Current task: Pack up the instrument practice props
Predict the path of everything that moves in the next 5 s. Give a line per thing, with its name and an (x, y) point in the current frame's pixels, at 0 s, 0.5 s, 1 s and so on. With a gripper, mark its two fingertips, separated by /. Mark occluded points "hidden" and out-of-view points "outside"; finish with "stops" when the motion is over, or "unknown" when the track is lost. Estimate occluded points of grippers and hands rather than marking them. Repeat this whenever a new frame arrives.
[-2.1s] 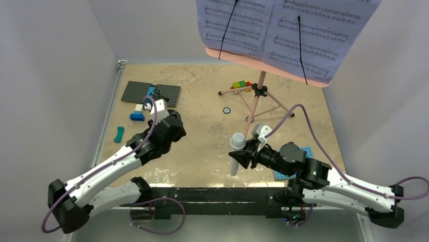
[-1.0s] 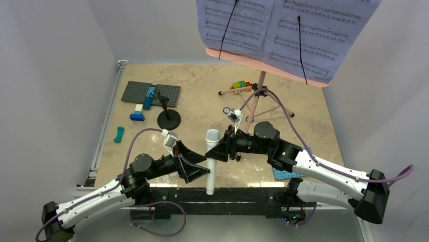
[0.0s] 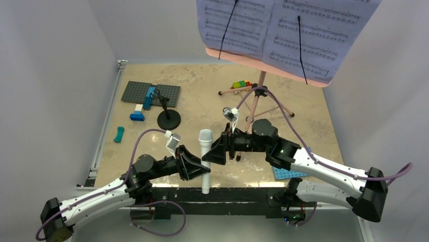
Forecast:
white toy microphone: (206, 160) (171, 154) (158, 148) (154, 144) (152, 141) stops
robot's left gripper: (209, 164)/(210, 168) (176, 158)/(180, 155) (154, 154)/(158, 148) (155, 147)/(158, 142) (154, 145)/(157, 139) (152, 144)/(158, 131) (149, 142)/(157, 125) (176, 141)/(192, 134) (217, 117)/(232, 125) (239, 118)/(250, 128) (241, 121)/(250, 129)
robot's right gripper: (202, 157)/(207, 148) (222, 157)/(232, 145) (224, 160)/(235, 148) (228, 160)/(239, 148) (232, 160)/(243, 149) (233, 160)/(244, 149) (236, 161)/(247, 150) (246, 152)/(260, 144) (259, 146)/(275, 144) stops

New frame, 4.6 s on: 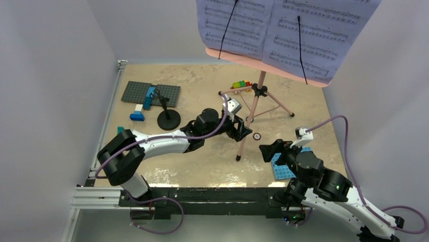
pink tripod music stand: (269, 72) (269, 72) (267, 72) (257, 70) (242, 69) (235, 69) (234, 67) (225, 64) (214, 63) stops
sheet music page: (316, 36) (316, 36) (313, 36) (297, 36) (276, 37) (266, 37) (265, 35) (253, 33) (239, 31) stops
sheet music page: (234, 26) (234, 26) (231, 26) (220, 24) (205, 23) (197, 23) (197, 22) (186, 21) (171, 21) stops
robot's left gripper: (242, 120)/(252, 130) (243, 121)/(251, 127) (247, 123)/(250, 125) (234, 120)/(237, 122) (221, 121)/(224, 122) (216, 121)/(219, 122) (216, 118)/(218, 119) (211, 116)/(214, 117) (200, 119)/(206, 120) (193, 118)/(210, 122) (192, 109)/(204, 116)
robot's right gripper: (260, 145)/(276, 144) (260, 145)/(275, 144) (255, 143)/(272, 142) (250, 134)/(267, 133) (252, 134)/(270, 133) (256, 139)/(273, 135) (271, 132)/(287, 126) (275, 131)/(291, 124) (277, 133)/(293, 125) (275, 133)/(291, 125) (272, 124)/(289, 116)

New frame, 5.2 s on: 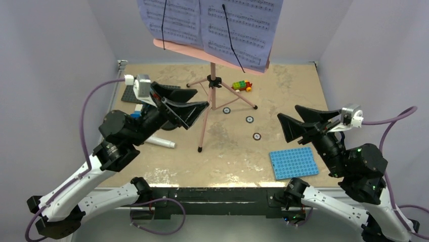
robot's left gripper: (197, 90)/(207, 101) (200, 66)/(212, 82) (201, 72)/(213, 86) (202, 73)/(214, 87) (204, 72)/(217, 85) (212, 57)/(227, 68) (213, 55)/(227, 65) stops
robot's right gripper: (278, 112)/(294, 104) (272, 79)/(290, 73) (259, 72)/(272, 66) (254, 71)/(265, 67) (254, 66)/(259, 64) (257, 66)/(257, 66) (262, 70)/(278, 64) (254, 66)/(270, 62) (253, 67)/(267, 63) (251, 66)/(267, 61) (251, 63)/(262, 59)

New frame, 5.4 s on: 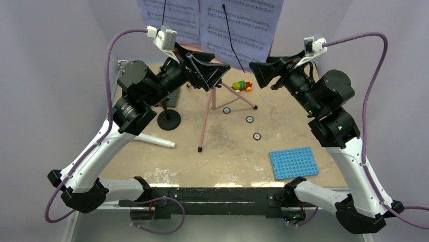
sheet music page: (240, 32) (240, 32) (240, 33) (240, 33) (240, 33) (240, 33) (241, 34) (273, 39) (308, 48) (319, 70) (316, 99)
robot's left gripper: (215, 55)/(229, 64) (216, 55)/(230, 64) (218, 49)/(232, 59) (218, 40)/(232, 47) (220, 34)/(230, 38) (229, 33)/(235, 36) (234, 34)/(234, 34) (231, 36)/(231, 36) (228, 36)/(228, 36) (231, 35)/(232, 35) (225, 46)/(240, 54)
robot's right gripper: (252, 62)/(267, 56) (251, 62)/(264, 56) (254, 59)/(257, 58) (256, 58)/(256, 58) (256, 58)/(256, 58) (255, 59)/(255, 59) (256, 59)/(256, 59) (268, 65)/(268, 65) (297, 97)/(297, 97) (312, 123)/(312, 123) (297, 122)/(297, 122)

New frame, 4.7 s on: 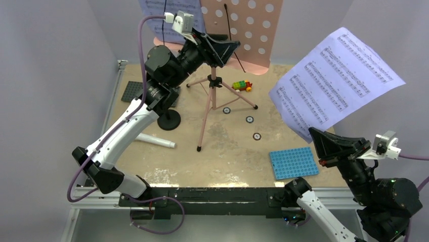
sheet music page: (334, 83) (298, 114) (298, 114) (296, 82) (278, 75) (288, 87) (288, 95) (289, 98) stops
robot's left gripper: (227, 35)/(239, 41) (217, 61)/(230, 70) (202, 120)/(211, 125) (202, 133)/(211, 133) (203, 142)/(213, 140) (204, 143)/(213, 140) (205, 144)/(214, 141) (205, 145)/(215, 142) (200, 140)/(211, 138) (178, 113)/(193, 114) (151, 84)/(171, 86)
robot's right gripper: (311, 124)/(311, 124) (280, 121)/(280, 121) (276, 108)/(276, 108) (290, 60)/(290, 60) (280, 101)/(280, 101) (290, 105)/(290, 105) (293, 114)/(293, 114) (290, 111)/(299, 118) (284, 96)/(294, 101) (250, 120)/(261, 116) (238, 124)/(248, 113)

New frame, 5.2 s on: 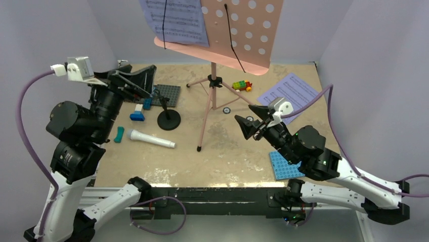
pink tripod music stand: (215, 63) (215, 63) (215, 63) (215, 63) (215, 63) (217, 66) (218, 70) stops
sheet music page: (175, 21) (175, 21) (175, 21) (175, 21) (174, 21) (175, 24) (174, 29) stops
robot's left gripper: (133, 64)/(155, 64) (145, 52)/(164, 51) (147, 57)/(164, 60) (140, 74)/(157, 79) (145, 84)/(161, 88) (146, 86)/(162, 89) (146, 86)/(162, 89) (145, 88)/(162, 92) (142, 80)/(158, 87) (140, 48)/(156, 60) (155, 41)/(168, 47)
robot's right gripper: (235, 115)/(248, 105) (218, 123)/(232, 114) (213, 117)/(229, 112) (195, 110)/(210, 107) (202, 115)/(205, 115) (208, 120)/(210, 119) (214, 128)/(216, 127) (215, 130)/(219, 128) (220, 135)/(229, 128) (226, 115)/(238, 104) (219, 72)/(241, 61)

